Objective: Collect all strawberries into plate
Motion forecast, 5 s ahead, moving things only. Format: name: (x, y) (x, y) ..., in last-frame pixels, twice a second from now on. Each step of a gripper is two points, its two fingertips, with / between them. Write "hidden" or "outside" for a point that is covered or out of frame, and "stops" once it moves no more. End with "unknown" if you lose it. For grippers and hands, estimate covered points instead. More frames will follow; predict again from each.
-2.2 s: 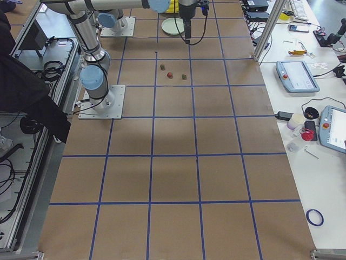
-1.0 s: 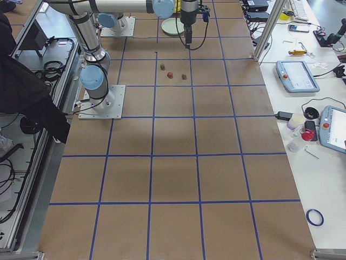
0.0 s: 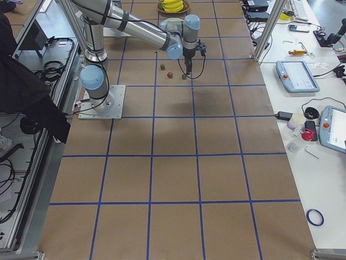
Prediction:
dark strawberry with green top: (184, 77) (184, 77) (184, 77) (186, 73) (189, 68) (185, 53) (181, 50) (178, 48) hidden hidden hidden
robot's right gripper: (186, 65)/(187, 74) (183, 70)/(184, 80) (182, 73)/(184, 81) (184, 76)/(184, 80) (188, 67)/(189, 70) (185, 52)/(185, 55) (179, 46)/(179, 49) (177, 44)/(176, 52) (177, 52)/(178, 60) (171, 70)/(173, 79) (170, 68)/(171, 78)

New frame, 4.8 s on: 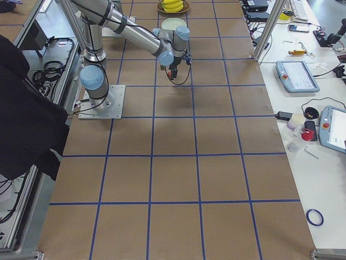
red strawberry: (170, 75) (172, 74) (174, 72) (176, 71) (176, 64) (176, 57) (176, 52) stops
robot's right gripper: (170, 70)/(171, 79) (170, 68)/(170, 78) (169, 71)/(169, 79) (174, 71)/(174, 75) (178, 58)/(178, 62) (176, 50)/(176, 53) (175, 48)/(175, 55) (172, 49)/(173, 58) (164, 58)/(165, 67) (160, 62)/(161, 71) (160, 64)/(160, 71)

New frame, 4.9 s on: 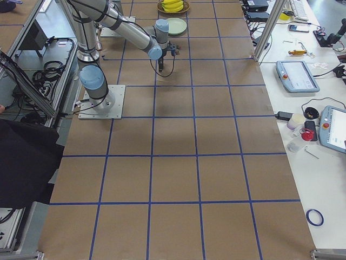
dark strawberry with green top: (162, 67) (165, 63) (167, 60) (168, 54) (167, 47) stops
robot's right gripper: (159, 63)/(160, 72) (162, 66)/(162, 69) (166, 62)/(166, 65) (165, 51)/(165, 55) (165, 46)/(165, 50) (167, 44)/(166, 51) (172, 45)/(171, 54) (182, 39)/(182, 49) (189, 30)/(191, 40) (183, 28)/(184, 38) (182, 29)/(183, 39)

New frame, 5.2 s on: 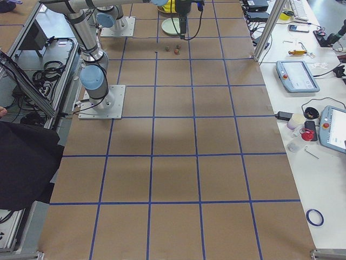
dark strawberry with green top: (178, 47) (178, 47) (178, 47) (178, 47) (178, 46) (177, 40) (174, 30) (172, 25) (172, 25) hidden hidden
robot's left gripper: (179, 5)/(181, 12) (177, 28)/(181, 35) (176, 40)/(182, 47) (177, 45)/(181, 50) (175, 47)/(177, 50) (176, 40)/(177, 42) (171, 30)/(172, 33) (170, 24)/(171, 27) (172, 21)/(173, 29) (173, 30)/(173, 39) (167, 39)/(167, 47)

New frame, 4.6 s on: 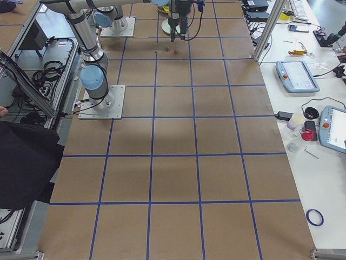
dark strawberry with green top: (168, 49) (168, 49) (168, 49) (168, 49) hidden hidden hidden hidden (179, 30) (179, 30) hidden
robot's left gripper: (171, 34)/(171, 42) (167, 40)/(167, 48) (166, 44)/(166, 50) (165, 46)/(165, 51) (166, 46)/(166, 49) (171, 38)/(171, 42) (172, 27)/(172, 30) (171, 26)/(171, 29) (175, 22)/(175, 29) (179, 30)/(181, 38) (176, 43)/(179, 50)

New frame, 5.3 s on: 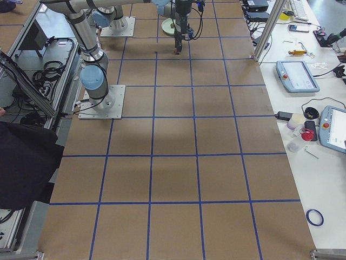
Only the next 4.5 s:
red strawberry: (176, 52) (177, 50) (175, 45) (171, 33) (169, 29) stops
robot's left gripper: (175, 47)/(177, 54) (174, 50)/(175, 54) (176, 45)/(176, 47) (169, 32)/(169, 35) (167, 26)/(167, 29) (171, 22)/(170, 27) (179, 9)/(179, 17) outside/(184, 1) outside outside

